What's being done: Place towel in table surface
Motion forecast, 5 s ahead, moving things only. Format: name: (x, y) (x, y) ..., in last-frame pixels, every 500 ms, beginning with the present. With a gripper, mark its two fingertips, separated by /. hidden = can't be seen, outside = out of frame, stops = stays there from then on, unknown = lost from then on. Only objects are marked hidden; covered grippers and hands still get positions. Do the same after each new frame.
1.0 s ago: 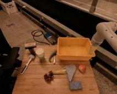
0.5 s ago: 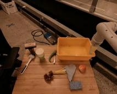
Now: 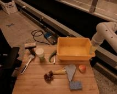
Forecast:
robot's right gripper: (90, 54)/(91, 43) (90, 54)/(91, 43) (90, 54)/(91, 43) (90, 53)/(90, 42) (84, 57)/(79, 45) (83, 62)/(74, 51) (82, 64)/(73, 53) (77, 72)/(67, 62) (76, 73)/(66, 63) (76, 74)/(68, 64) (75, 76)/(67, 66)

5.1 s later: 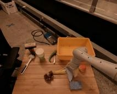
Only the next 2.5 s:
grey towel: (70, 73) (70, 75) (71, 74) (71, 67) (63, 65) (60, 67)
robot's right gripper: (74, 76)/(67, 67) (72, 75)/(69, 71) (71, 73)/(70, 71) (71, 66)/(70, 64) (63, 63)/(62, 62) (61, 67)/(56, 61)

